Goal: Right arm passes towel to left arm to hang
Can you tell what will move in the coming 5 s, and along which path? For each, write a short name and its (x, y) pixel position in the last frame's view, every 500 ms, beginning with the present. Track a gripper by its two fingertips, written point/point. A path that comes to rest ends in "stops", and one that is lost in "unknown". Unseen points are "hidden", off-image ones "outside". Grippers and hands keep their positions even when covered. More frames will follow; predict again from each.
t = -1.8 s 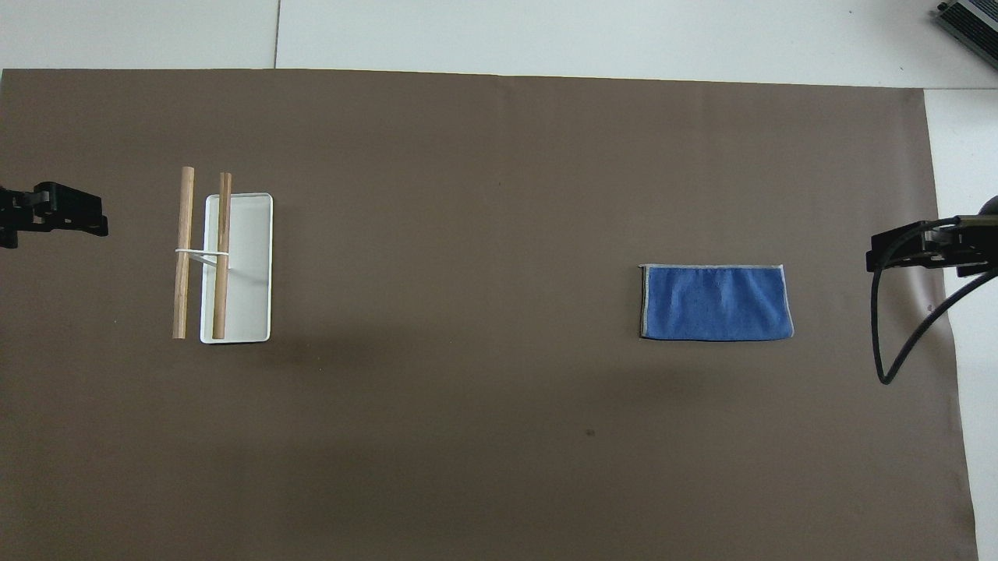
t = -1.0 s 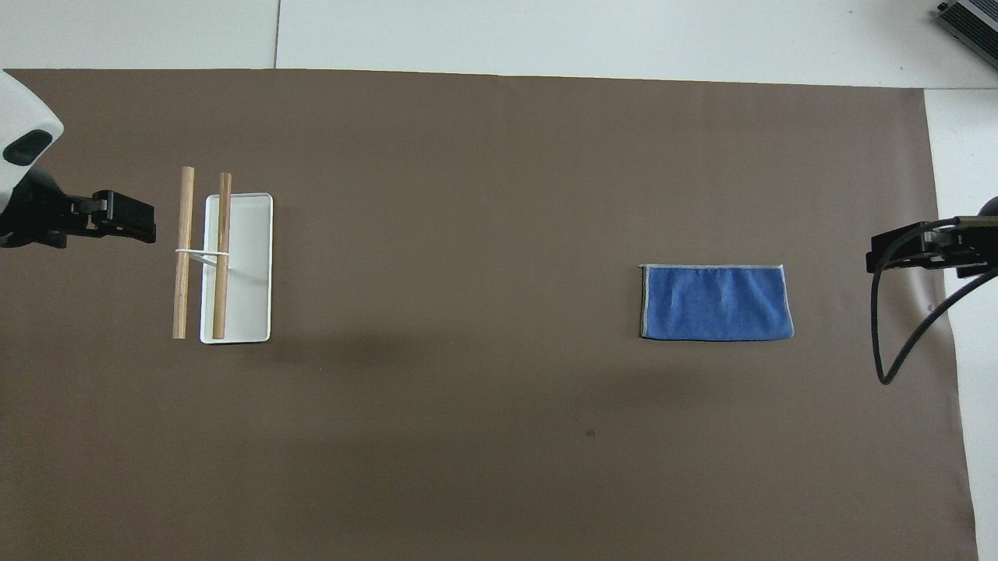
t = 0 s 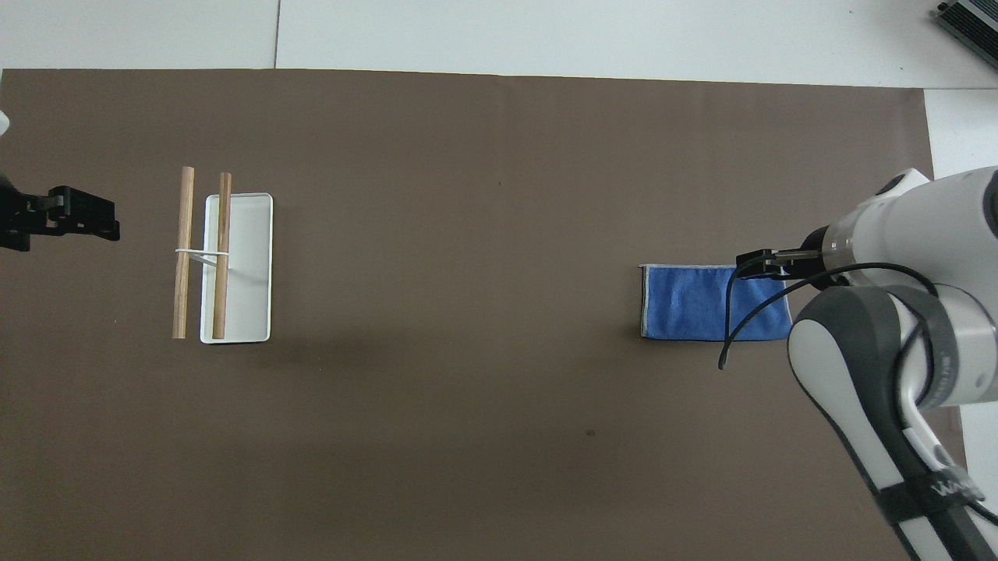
blue towel: (716, 302) (716, 302) (716, 302) (716, 301) (716, 294) (703, 274) (672, 232) (587, 187) (484, 174) (412, 182) (400, 186)
robot's left gripper: (109, 228)/(24, 238) (109, 228)/(24, 238) (109, 228)/(24, 238) (109, 228)/(24, 238) (110, 228)/(24, 238) (109, 228)/(24, 238) (109, 228)/(24, 238) (125, 239)/(41, 252) (233, 201)/(170, 252) (327, 146)/(300, 222) (334, 115)/(325, 194)
robot's right gripper: (809, 272)/(743, 271) (759, 293)/(704, 292) (750, 295)/(697, 298) (742, 295)/(697, 297) (721, 292)/(715, 292) (720, 270)/(718, 270) (686, 225)/(684, 224) (615, 177)/(614, 176) (489, 170)/(488, 168) (438, 177)/(438, 174) (429, 182)/(429, 179)

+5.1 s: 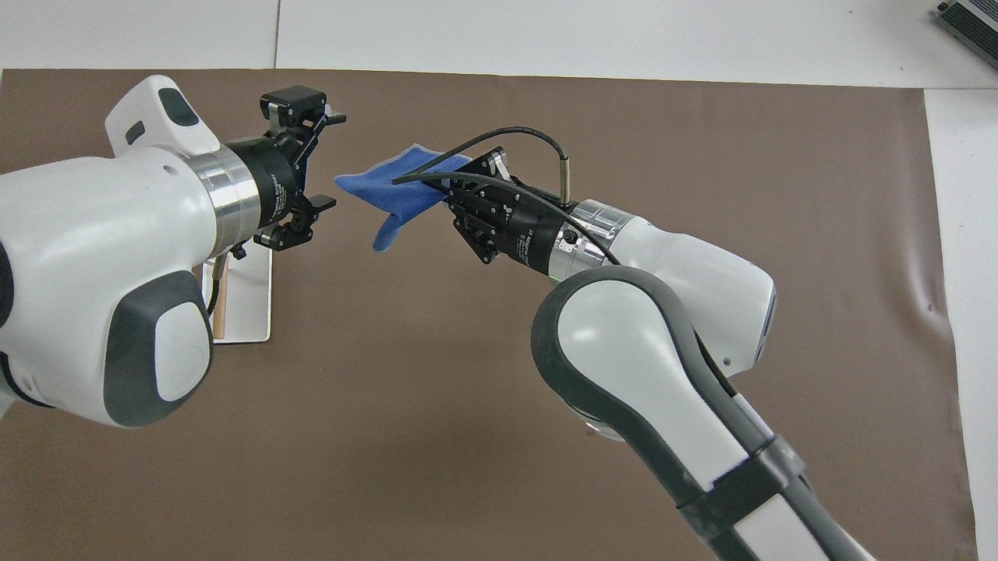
blue towel: (399, 187) (391, 193) (388, 194) (375, 201) (335, 211) (276, 219) (204, 222) (178, 220) (189, 226) (196, 229) (210, 229)
robot's left gripper: (335, 116)/(326, 193) (359, 130)/(351, 206) (364, 149)/(360, 187) (352, 170)/(352, 171) (299, 157)/(299, 158) (242, 187)/(242, 188) (129, 186)/(129, 187) (89, 176)/(89, 177) (112, 205)/(112, 206) (127, 215)/(125, 229) (107, 192)/(97, 252)
robot's right gripper: (429, 182)/(429, 180) (419, 188)/(419, 185) (414, 191)/(414, 188) (414, 192)/(414, 189) (483, 214)/(474, 166) (599, 211)/(564, 176) (715, 214)/(658, 206) (830, 226)/(761, 217) (946, 267)/(865, 255) (961, 279)/(879, 267) (968, 279)/(885, 274)

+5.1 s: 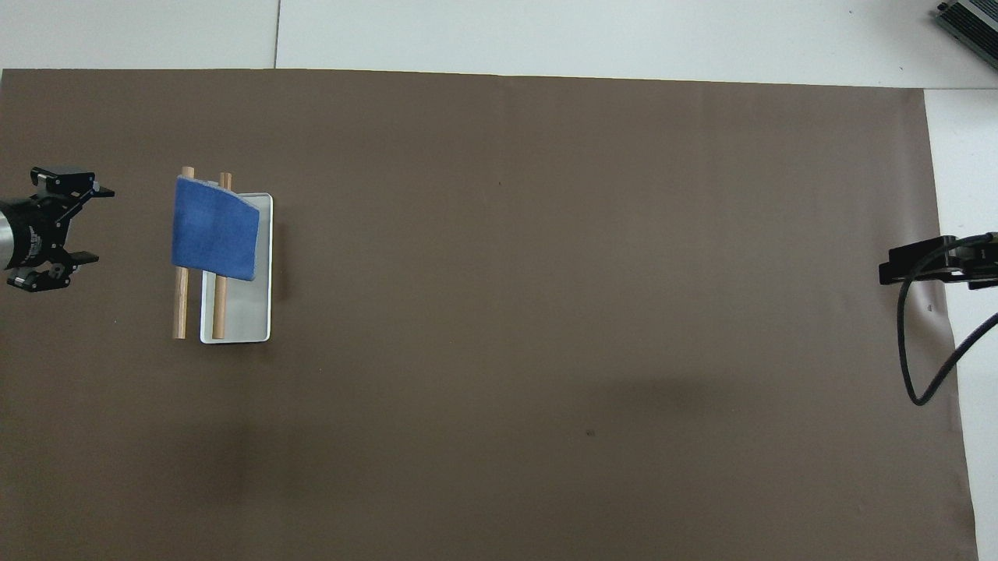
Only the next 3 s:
robot's left gripper: (101, 190)/(86, 251) (59, 188)/(25, 252) (75, 224)/(9, 272) (74, 259)/outside (71, 266)/outside (79, 254)/outside (79, 244)/outside

